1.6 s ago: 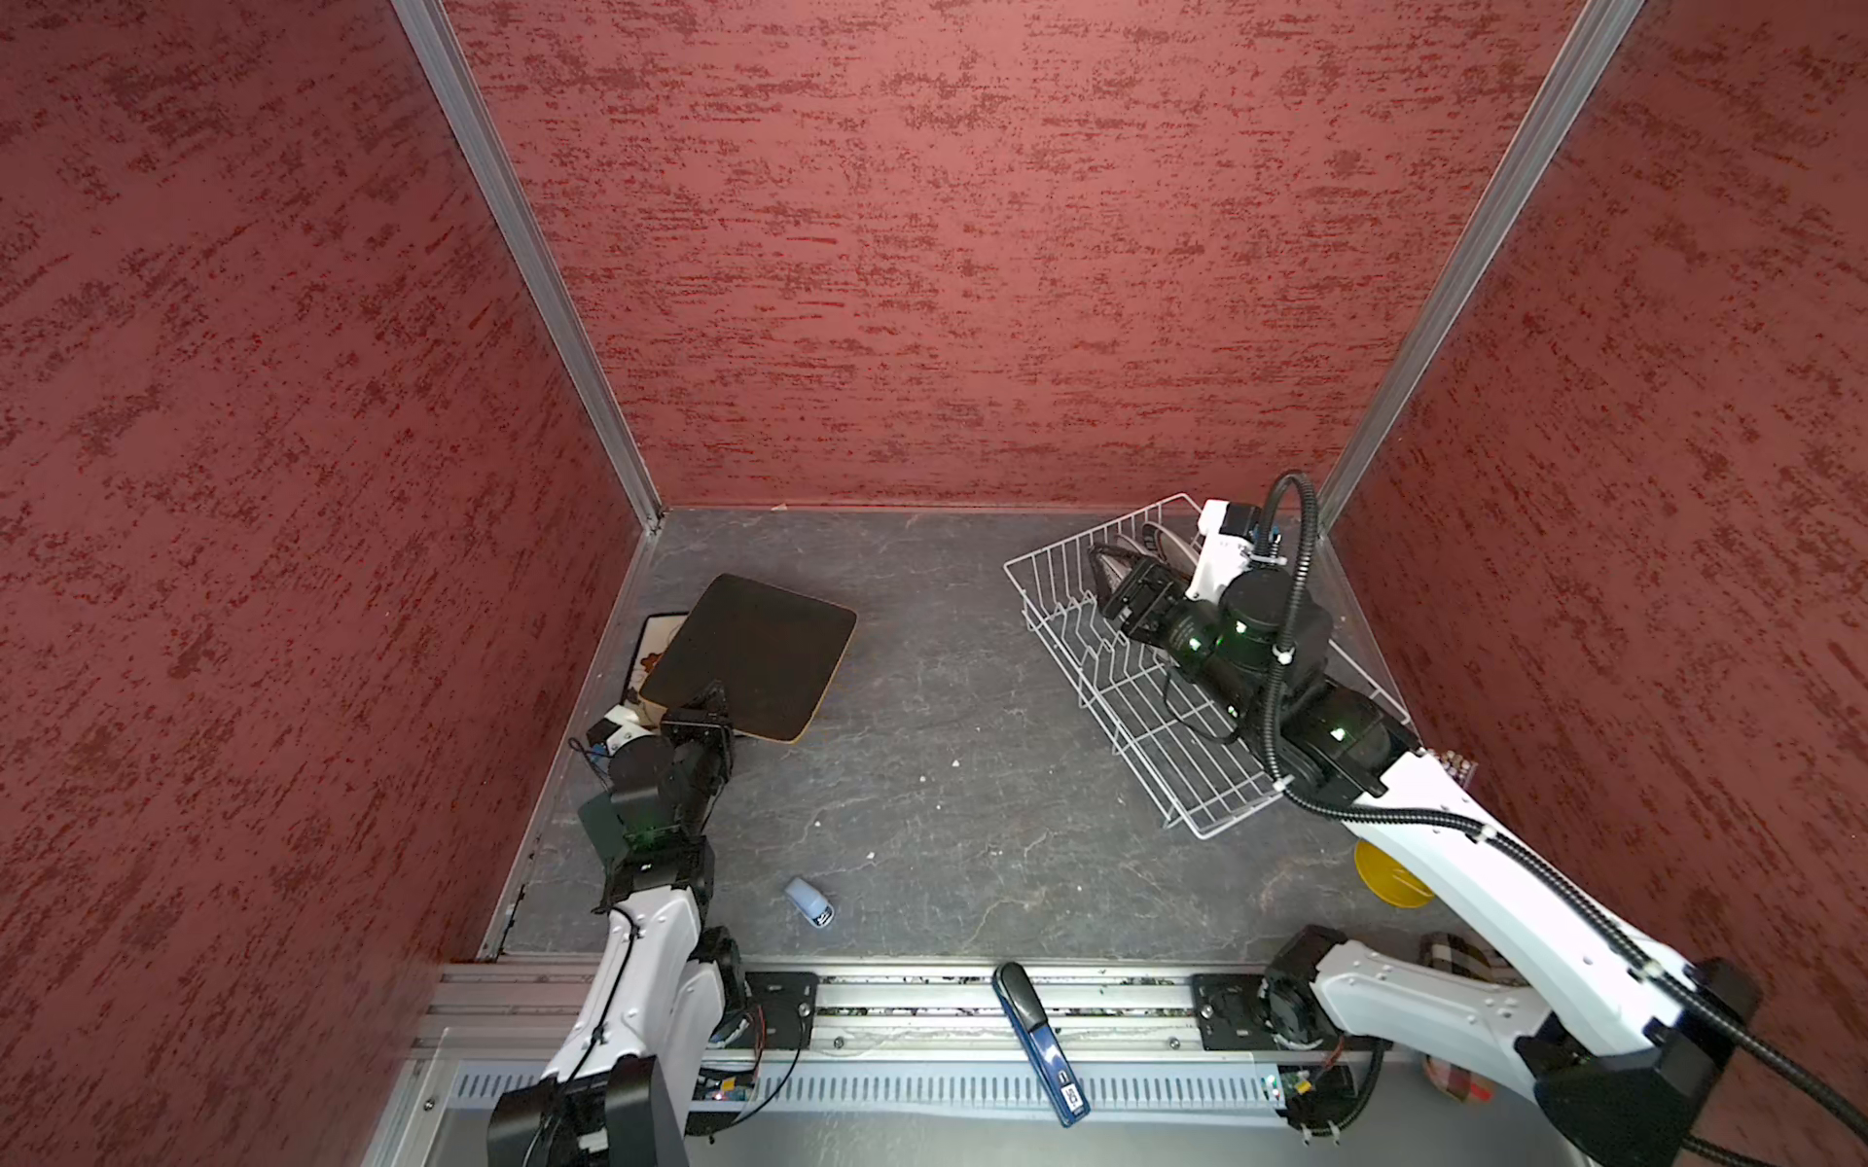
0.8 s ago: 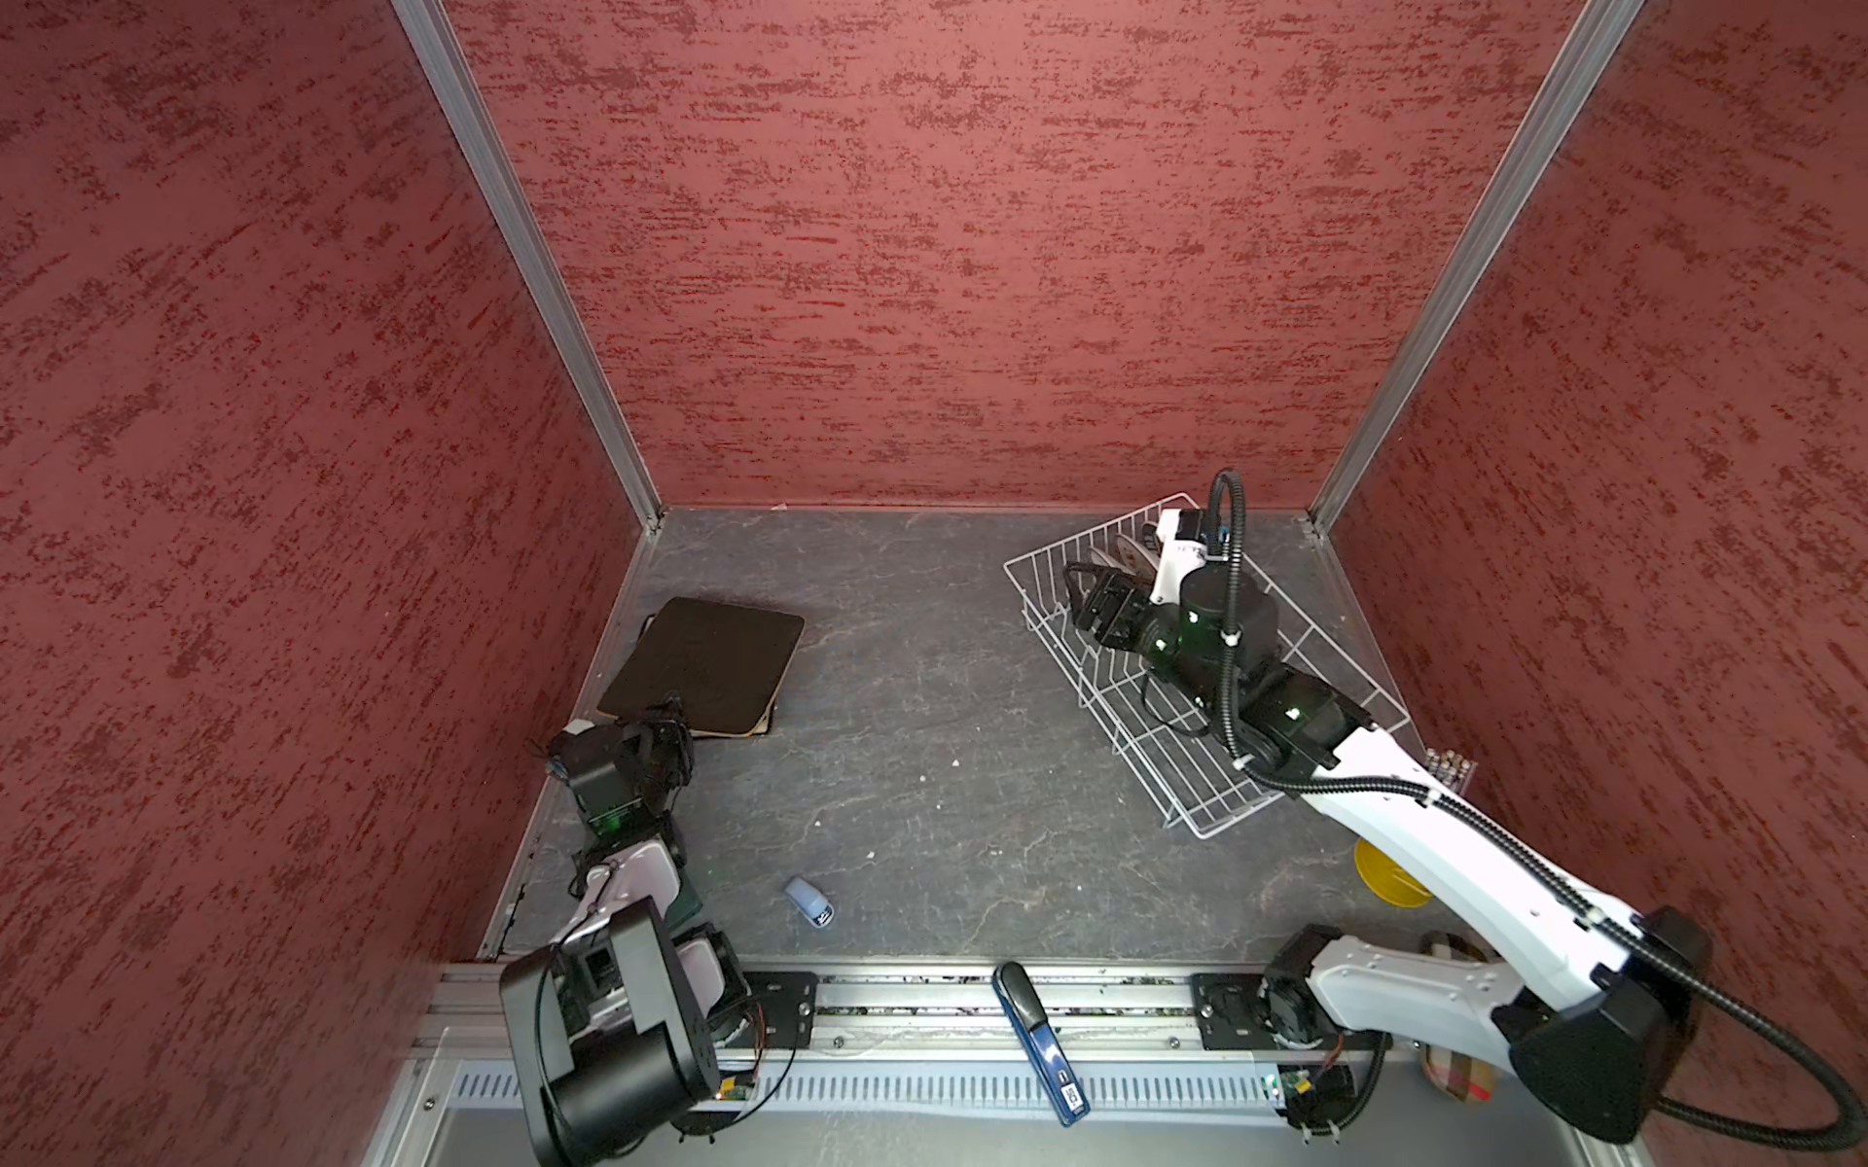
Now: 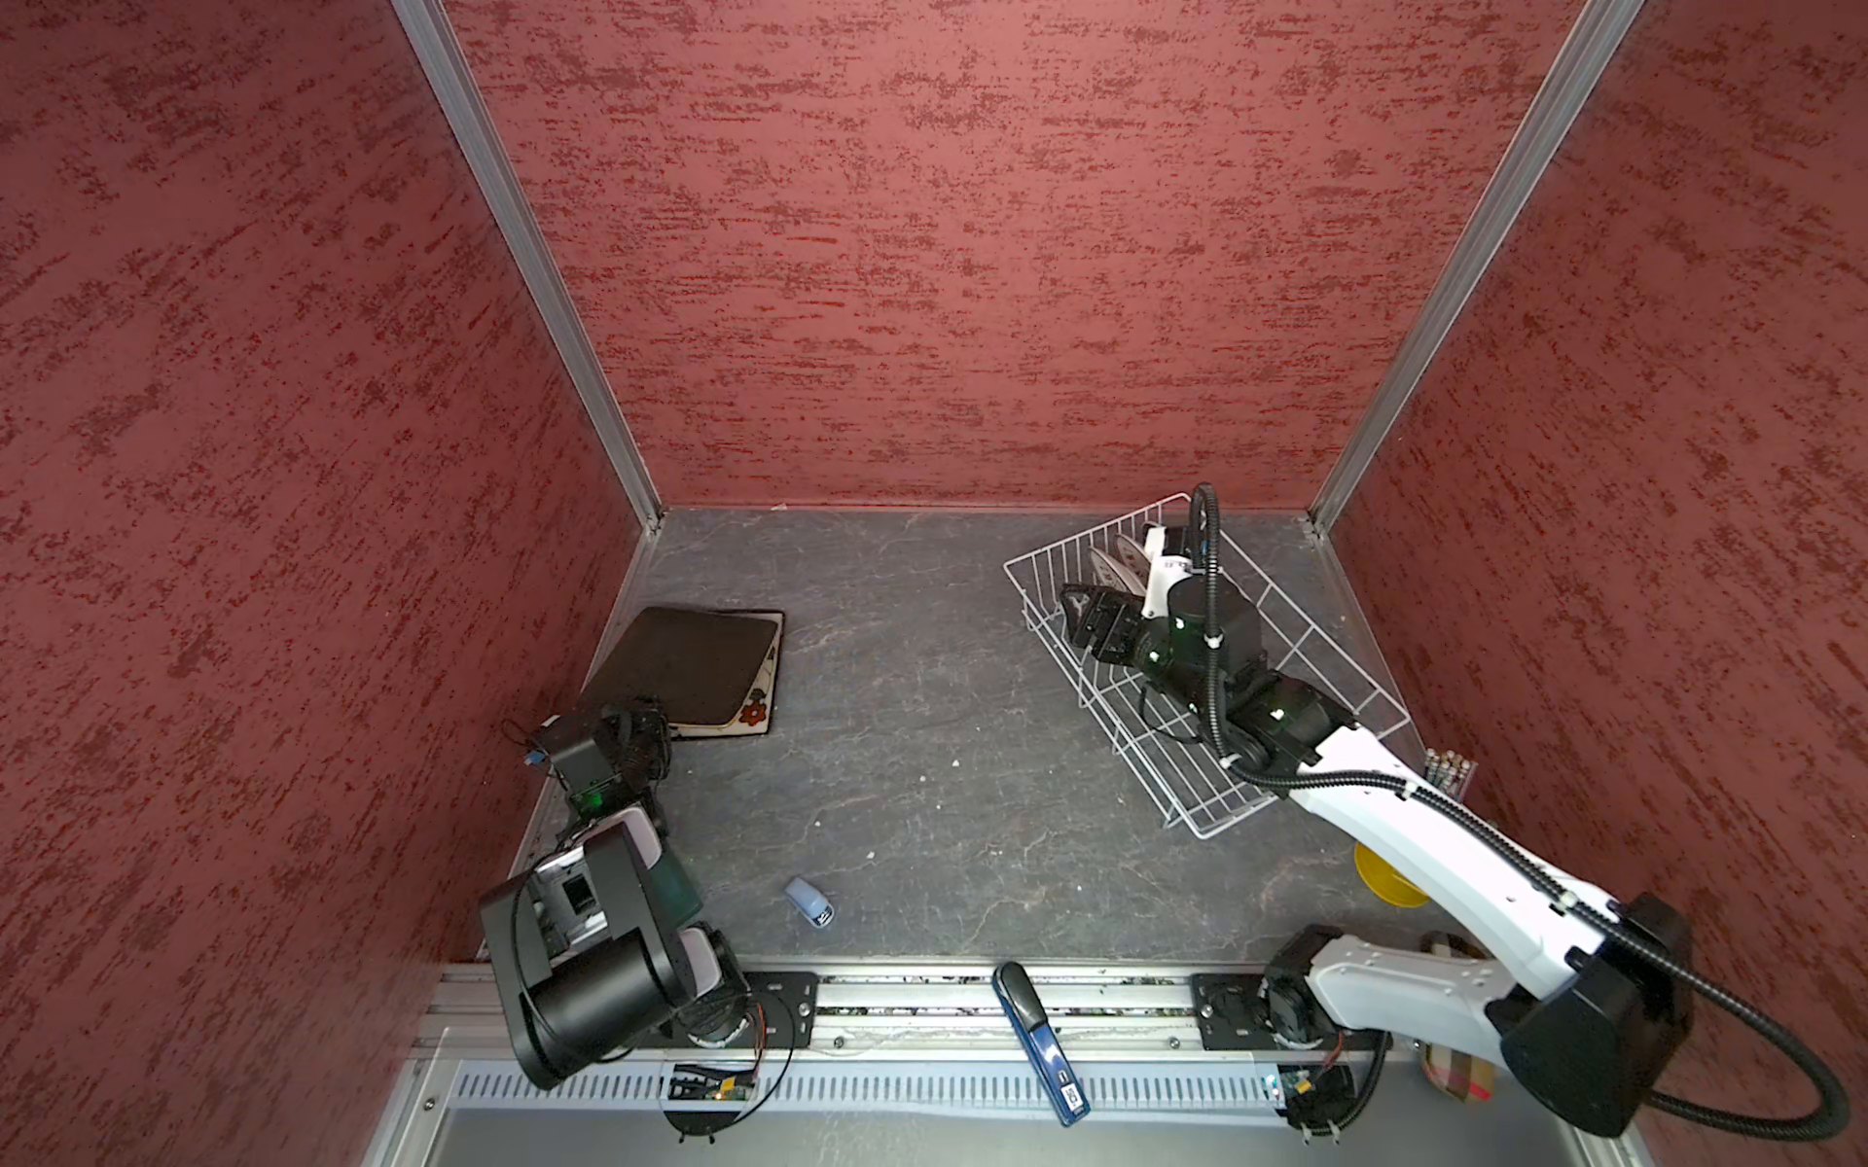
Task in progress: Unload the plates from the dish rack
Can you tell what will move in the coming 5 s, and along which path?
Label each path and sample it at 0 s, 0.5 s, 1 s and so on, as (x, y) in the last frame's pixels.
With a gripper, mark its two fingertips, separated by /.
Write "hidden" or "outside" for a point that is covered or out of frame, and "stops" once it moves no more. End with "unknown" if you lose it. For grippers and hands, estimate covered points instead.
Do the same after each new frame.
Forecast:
robot's left gripper: (653, 698)/(651, 691) (649, 707)/(647, 700) (656, 702)/(655, 694) (659, 698)/(654, 671) (661, 704)/(654, 660) (667, 728)/(661, 677) (666, 731)/(661, 674) (662, 744)/(658, 683) (662, 745)/(660, 683) (675, 730)/(685, 667) (674, 725)/(686, 660)
robot's right gripper: (1064, 590)/(1115, 601) (1065, 588)/(1116, 600) (1067, 587)/(1118, 599) (1071, 584)/(1121, 598) (1081, 581)/(1131, 595) (1092, 584)/(1141, 597) (1096, 587)/(1145, 601) (1098, 587)/(1147, 601) (1104, 592)/(1154, 608) (1121, 589)/(1171, 607) (1132, 600)/(1185, 618)

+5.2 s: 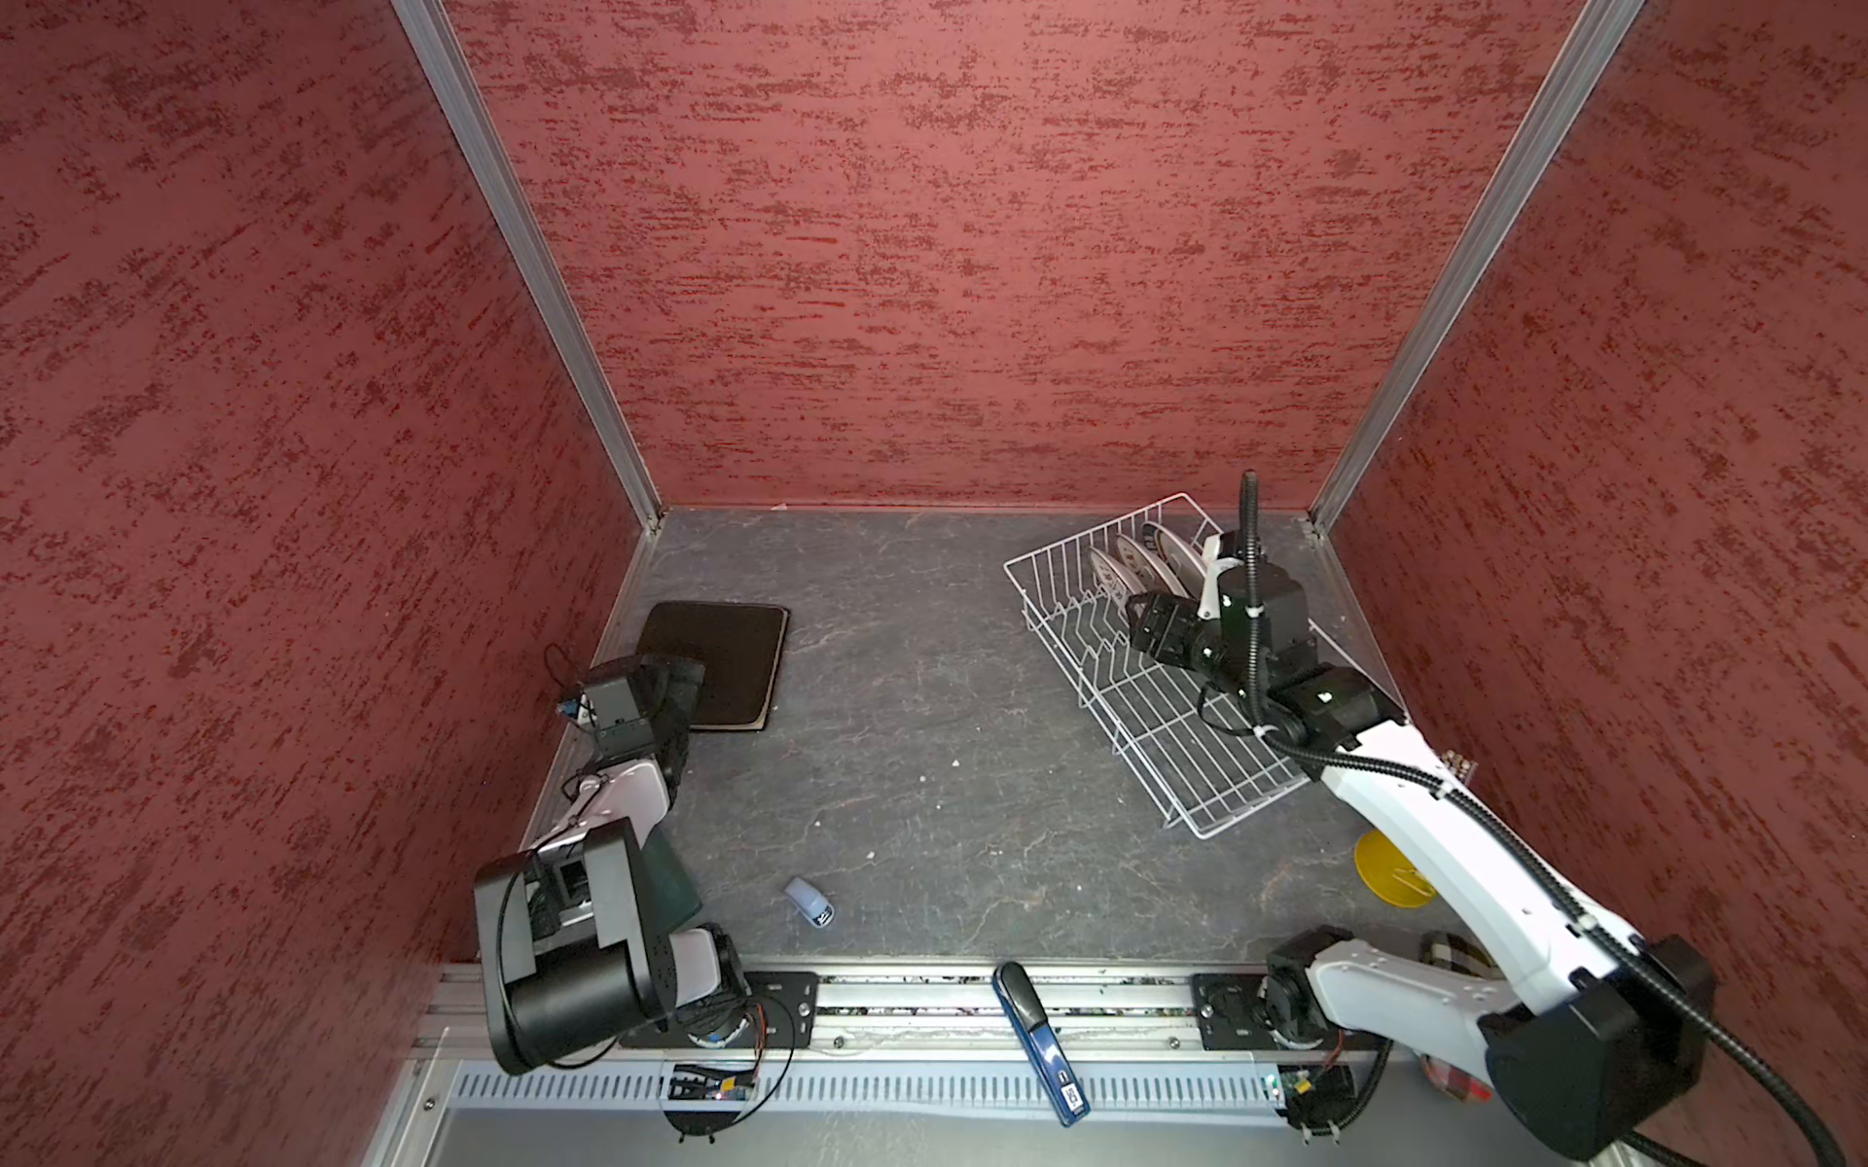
robot's left gripper: (674, 722)/(688, 658) (673, 728)/(686, 664) (707, 709)/(733, 653) (799, 698)/(842, 659) (838, 698)/(885, 666) (844, 698)/(892, 666) stops
robot's right gripper: (1130, 602)/(1187, 618) (1146, 605)/(1210, 617) (1139, 591)/(1203, 593) (1119, 589)/(1171, 581) (1121, 593)/(1160, 579) (1125, 599)/(1157, 583) (1129, 596)/(1152, 584) (1139, 598)/(1150, 592) (1145, 593)/(1149, 591) (1153, 577)/(1158, 575) (1155, 556)/(1160, 554)

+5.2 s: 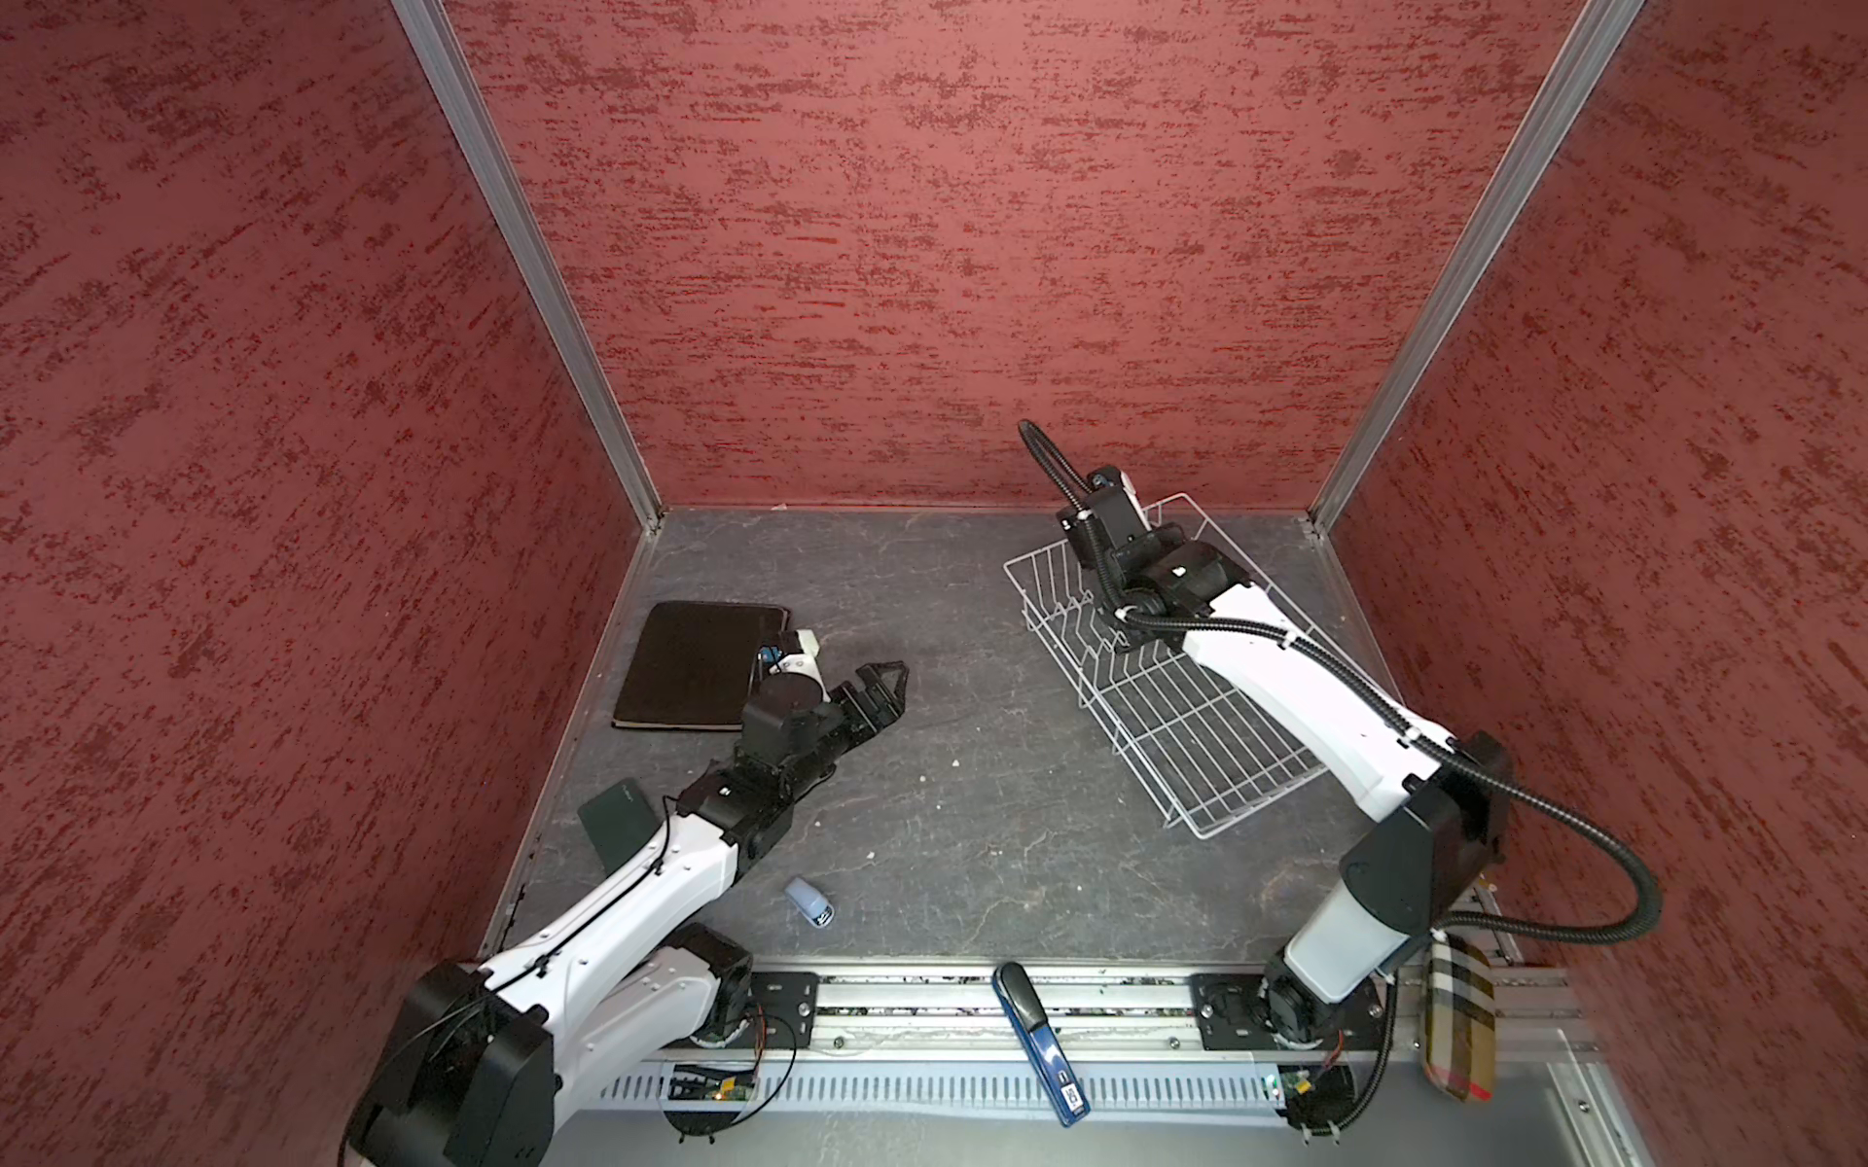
white round plate with orange sunburst: hidden hidden (1085, 568) (1028, 616) (1008, 631) (993, 643) (988, 648) (984, 655) (957, 656) (925, 656) (903, 665)
robot's left gripper: (856, 698)/(904, 668) (858, 697)/(906, 668) (870, 688)/(916, 660) (901, 669)/(938, 650) (924, 664)/(949, 652) (923, 662)/(935, 654) (928, 657)/(935, 652) (931, 658)/(932, 657) (910, 668)/(911, 667) (873, 672)/(875, 670) (853, 686)/(855, 683)
robot's right gripper: (1158, 549)/(1163, 547) (1162, 545)/(1168, 543) (1128, 578)/(1134, 577) (1063, 648)/(1067, 648) (1043, 652)/(1047, 652) (1038, 664)/(1041, 665) (1034, 666)/(1036, 667) (1023, 663)/(1045, 671) (1035, 656)/(1068, 669) (1049, 652)/(1086, 667) (1052, 653)/(1090, 668)

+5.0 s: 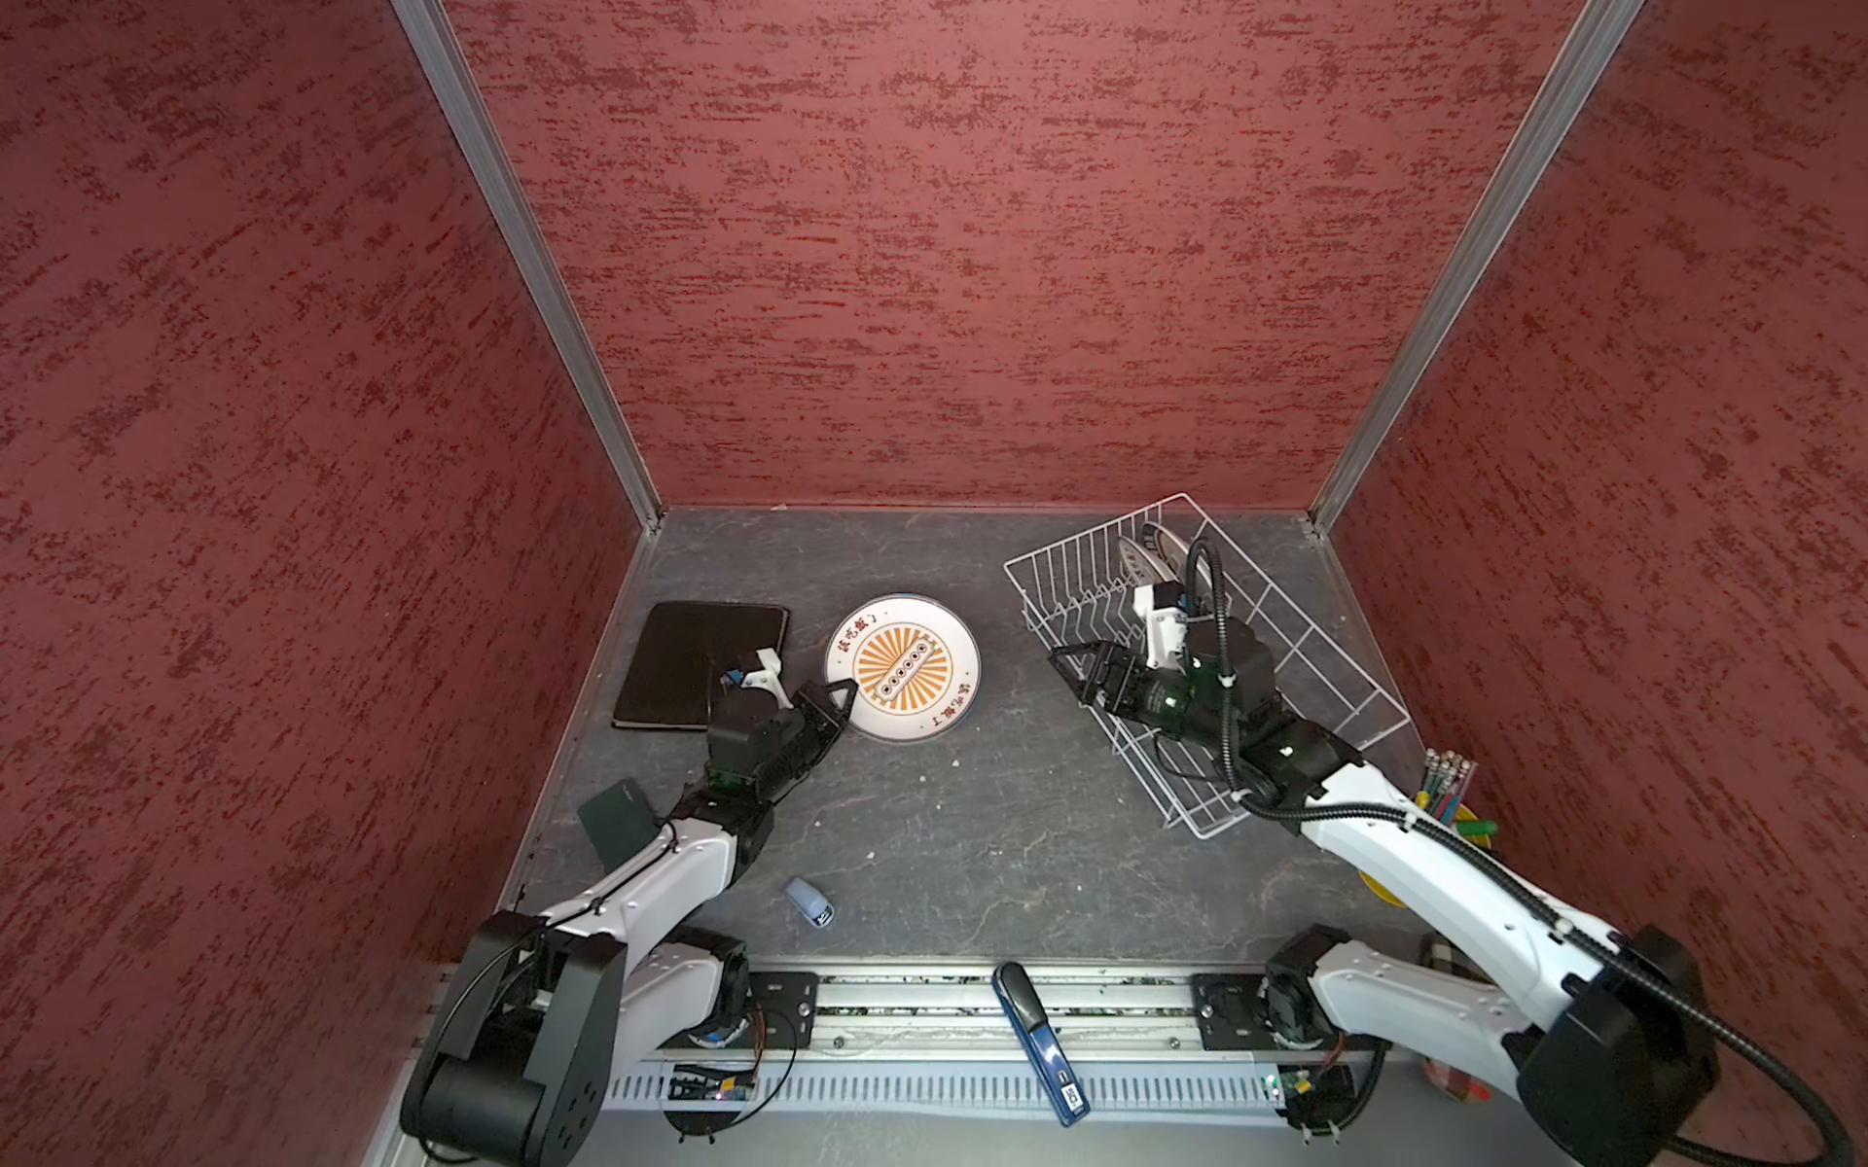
robot's left gripper: (852, 686)/(854, 684) (850, 707)/(852, 704) (852, 700)/(854, 697) (855, 696)/(857, 693) (851, 694)/(853, 691) (851, 699)/(853, 696) (849, 707)/(861, 687) (840, 709)/(864, 669) (827, 713)/(856, 668) (806, 695)/(839, 652) (806, 715)/(840, 671)
robot's right gripper: (1052, 654)/(1090, 668) (1057, 656)/(1096, 670) (1073, 655)/(1117, 671) (1090, 656)/(1137, 673) (1094, 659)/(1142, 676) (1100, 658)/(1148, 675) (1103, 662)/(1152, 679) (1129, 623)/(1198, 641) (1153, 612)/(1220, 602) (1162, 599)/(1199, 581) (1158, 585)/(1182, 569)

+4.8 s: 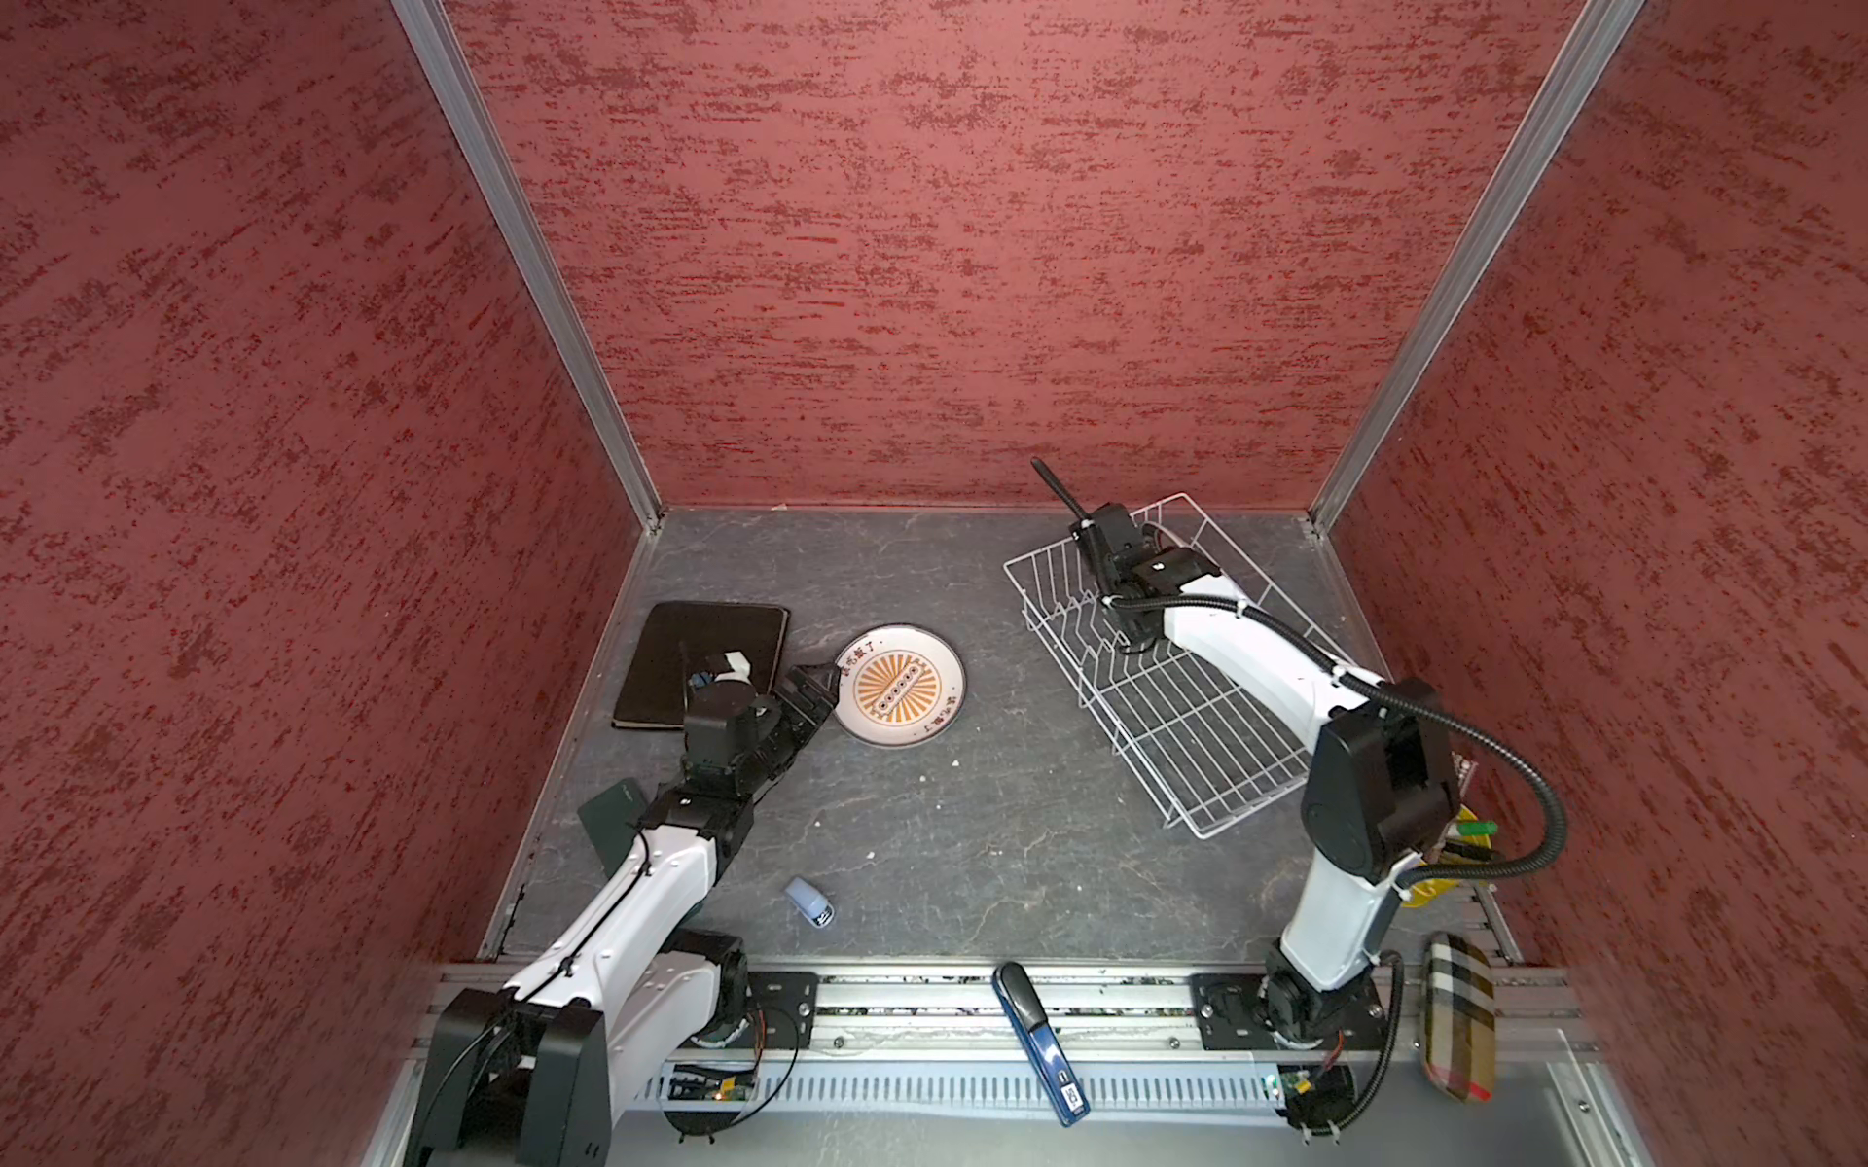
robot's left gripper: (804, 713)/(837, 669) (812, 723)/(845, 680) (812, 726)/(845, 683) (817, 727)/(851, 684) (820, 728)/(854, 686) (825, 729)/(859, 688) (829, 727)/(864, 686) (842, 722)/(878, 683) (855, 707)/(891, 669) (878, 704)/(915, 669) (895, 673)/(921, 646)
robot's right gripper: (1158, 589)/(1187, 572) (1167, 575)/(1186, 562) (1169, 580)/(1182, 572) (1173, 581)/(1177, 578) (1172, 580)/(1176, 578) (1178, 567)/(1181, 565) (1181, 544)/(1185, 541) (1203, 502)/(1209, 500) (1163, 570)/(1168, 570) (1090, 609)/(1094, 609) (1048, 622)/(1051, 623)

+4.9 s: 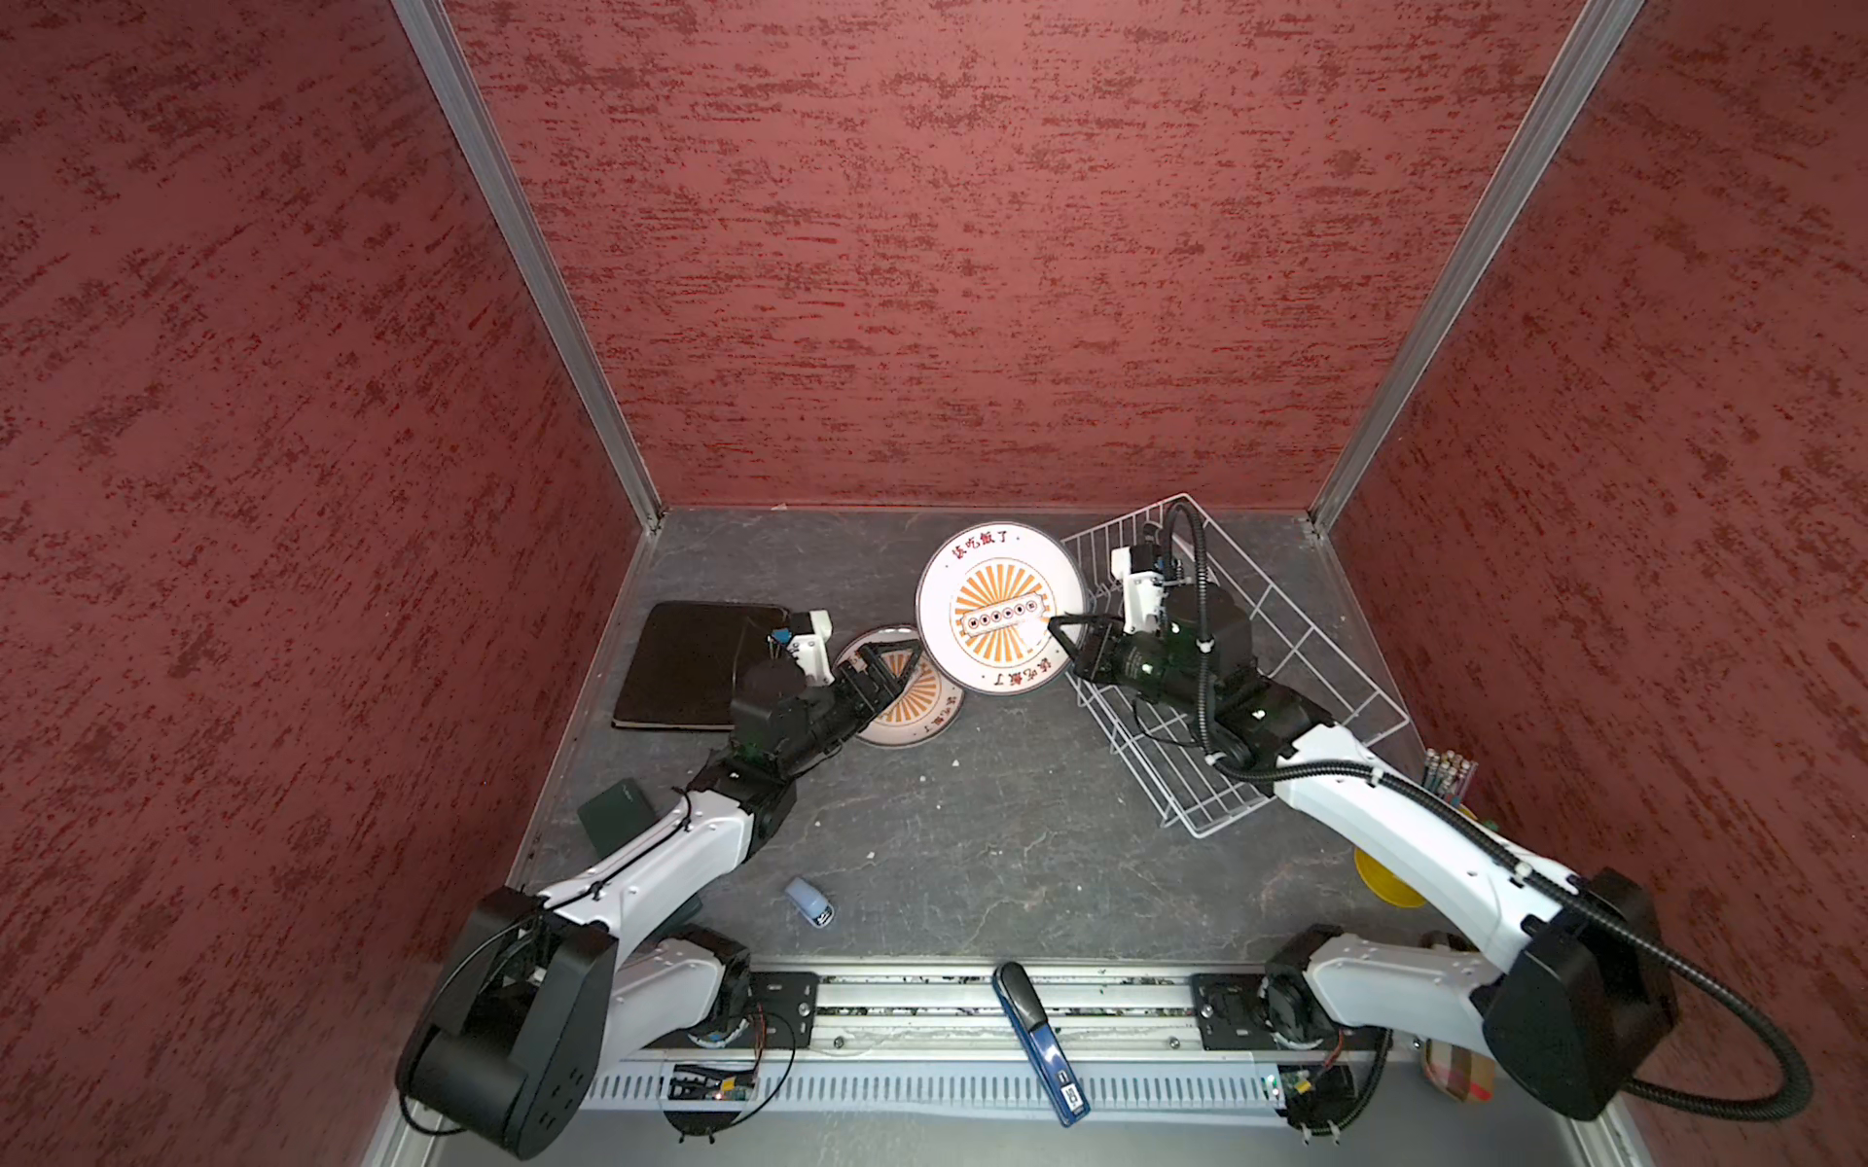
white round plate with orange sunburst: (1001, 607) (989, 621) (977, 632) (970, 638) (963, 643) (952, 648) (924, 658) (890, 670) stops
robot's left gripper: (893, 674)/(921, 646) (906, 662)/(926, 642) (913, 656)/(922, 646) (915, 652)/(920, 646) (916, 657)/(918, 655) (902, 660)/(904, 658) (865, 667)/(867, 665) (843, 690)/(845, 687) (846, 675)/(848, 672) (848, 682)/(850, 680) (849, 691)/(852, 689)
robot's right gripper: (1050, 623)/(1053, 623) (1039, 636)/(1041, 637) (1028, 646)/(1030, 647) (1022, 652)/(1024, 653) (1016, 649)/(1029, 655) (1015, 640)/(1046, 651) (1028, 625)/(1071, 637) (1051, 613)/(1095, 624) (1058, 635)/(1105, 643) stops

